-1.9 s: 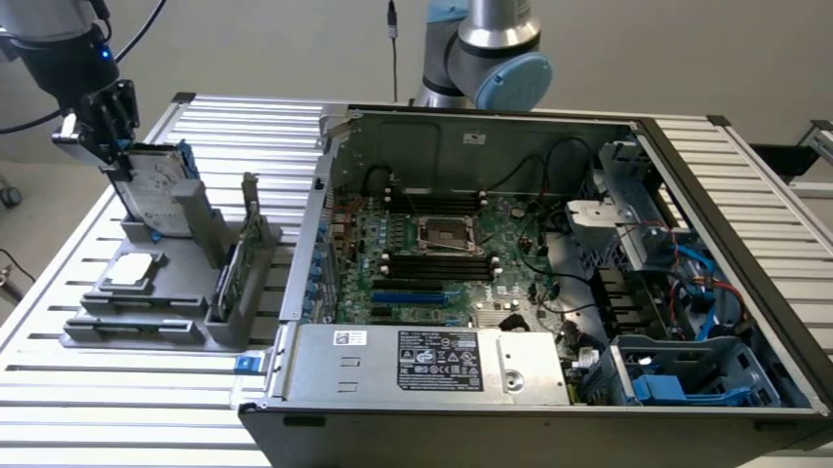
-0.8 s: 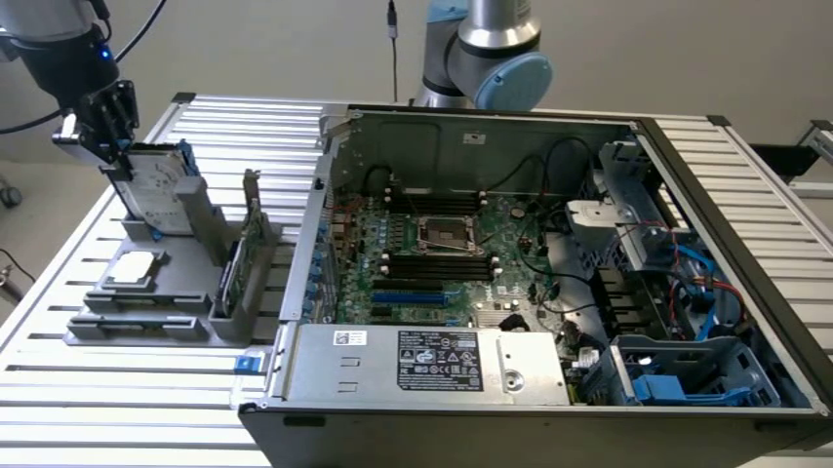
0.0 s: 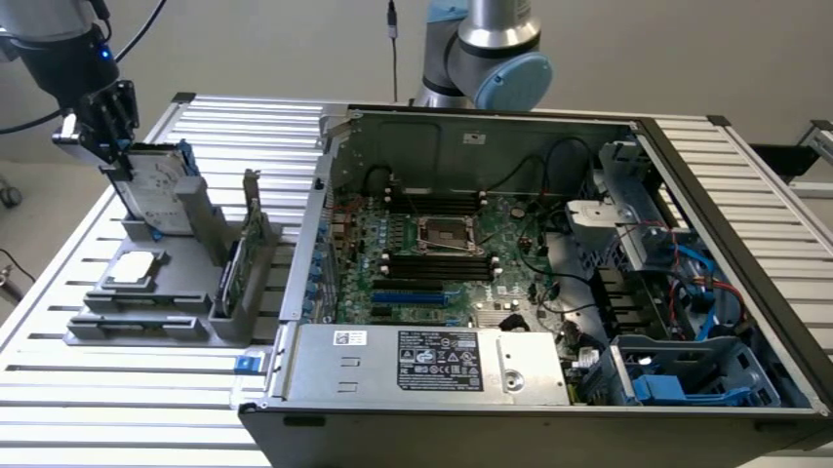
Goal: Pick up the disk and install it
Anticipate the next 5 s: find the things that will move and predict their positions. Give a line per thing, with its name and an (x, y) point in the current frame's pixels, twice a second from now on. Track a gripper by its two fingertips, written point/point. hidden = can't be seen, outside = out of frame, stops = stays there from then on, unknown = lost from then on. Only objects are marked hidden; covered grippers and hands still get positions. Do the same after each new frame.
hard disk in blue caddy: (161, 191) (160, 188) (155, 182) (152, 175) (148, 168) (145, 161) (141, 152) (140, 141) (145, 126) (149, 111) (154, 96)
gripper: (135, 169)/(128, 181) (134, 168)/(127, 179) (130, 160)/(122, 171) (126, 154)/(119, 166) (122, 146)/(114, 158) (118, 138)/(110, 150) (113, 129)/(105, 141) (108, 118)/(99, 129) (108, 101)/(100, 112) (113, 85)/(104, 95) (123, 69)/(114, 80)

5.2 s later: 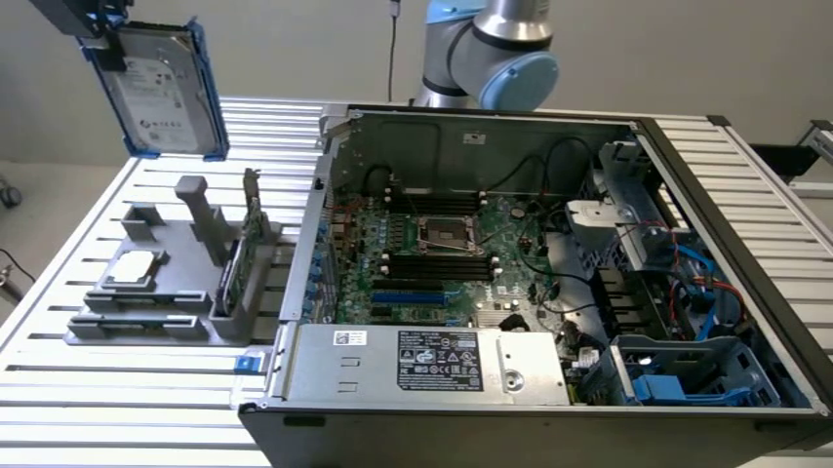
hard disk in blue caddy: (156, 90) (171, 79) (185, 68) (204, 61) (224, 57) (245, 57) (266, 59) (287, 61) (308, 64) (325, 68) (335, 74)
gripper: (128, 63)/(119, 73) (141, 47)/(132, 58) (157, 37)/(149, 47) (176, 28)/(168, 38) (195, 22)/(188, 32) (216, 21)/(210, 32) (239, 23)/(233, 34) (262, 24)/(258, 35) (284, 27)/(280, 38) (293, 34)/(289, 45) (300, 41)/(297, 53)

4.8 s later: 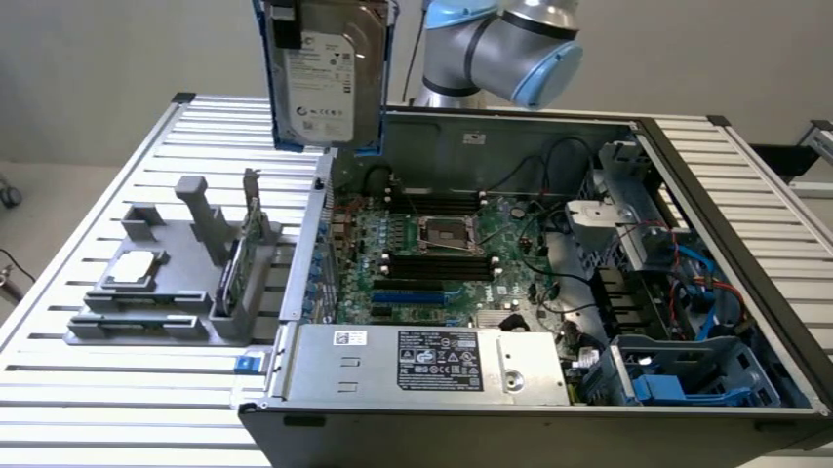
hard disk in blue caddy: (327, 73) (348, 75) (371, 77) (396, 79) (416, 81) (435, 83) (455, 85) (475, 89) (492, 97) (509, 105) (530, 114)
gripper: (294, 40)/(290, 51) (315, 42)/(312, 54) (340, 44)/(339, 55) (366, 46)/(365, 57) (391, 47)/(392, 59) (411, 49)/(412, 61) (424, 52)/(427, 64) (438, 58)/(441, 70) (454, 66)/(458, 79) (472, 75)/(477, 89) (491, 84)/(496, 99)

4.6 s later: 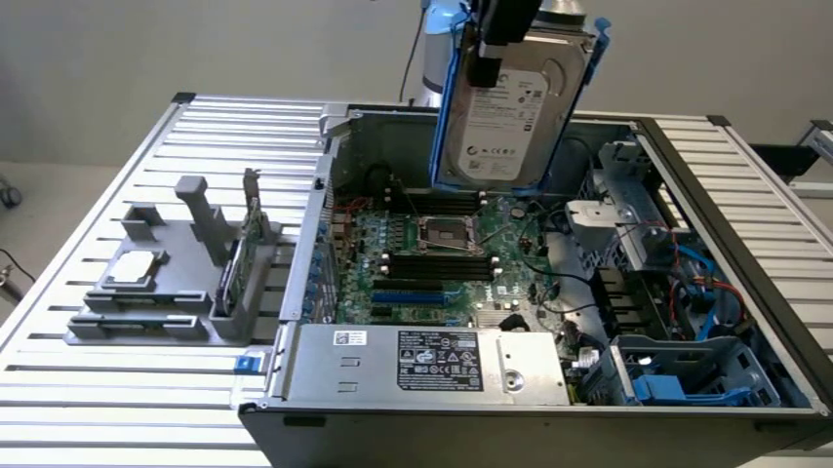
hard disk in blue caddy: (513, 107) (535, 116) (557, 125) (579, 135) (595, 147) (611, 160) (627, 175) (645, 191) (662, 207) (679, 224) (711, 232)
gripper: (476, 77)/(480, 91) (495, 86)/(500, 101) (516, 96)/(523, 112) (538, 106)/(546, 123) (559, 117)/(569, 135) (570, 130)/(581, 150) (579, 146)/(590, 167) (589, 163)/(601, 186) (603, 180)/(616, 205) (632, 192)/(648, 218) (671, 201)/(689, 229)

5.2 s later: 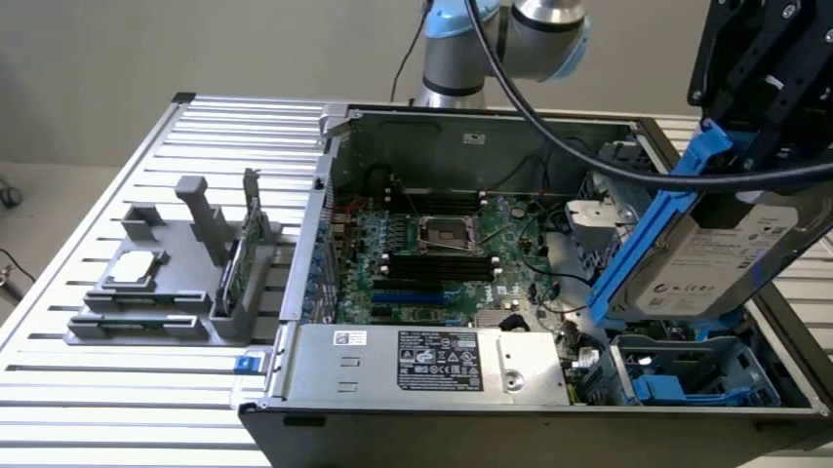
hard disk in blue caddy: (722, 235) (748, 247) (764, 255) (768, 259) (772, 263) (773, 270) (771, 277) (765, 281) (760, 285) (757, 287) (753, 289)
gripper: (685, 206)/(704, 234) (716, 216)/(738, 245) (747, 225)/(771, 255) (752, 232)/(777, 262) (752, 232)/(776, 263) (750, 238)/(774, 269) (749, 245)/(772, 275) (740, 252)/(762, 282) (734, 255)/(754, 285) (729, 257)/(748, 286) (728, 257)/(747, 286)

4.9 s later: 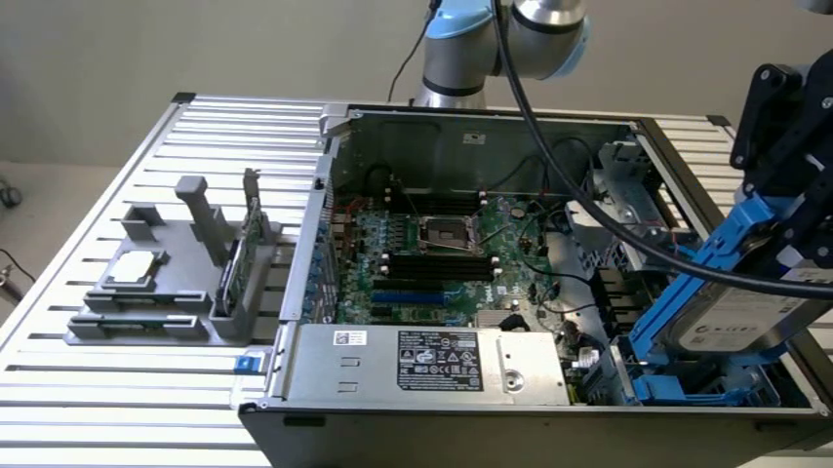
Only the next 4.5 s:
hard disk in blue caddy: (754, 289) (751, 290) (749, 292) (747, 294) (744, 296) (742, 298) (740, 299) (737, 302) stops
gripper: (728, 257)/(747, 286) (727, 259)/(746, 287) (724, 261)/(743, 290) (722, 263)/(740, 292) (720, 266)/(738, 294) (717, 268)/(734, 297) (714, 271)/(732, 299) (711, 273)/(729, 301) (709, 276)/(725, 304) (705, 279)/(722, 307)

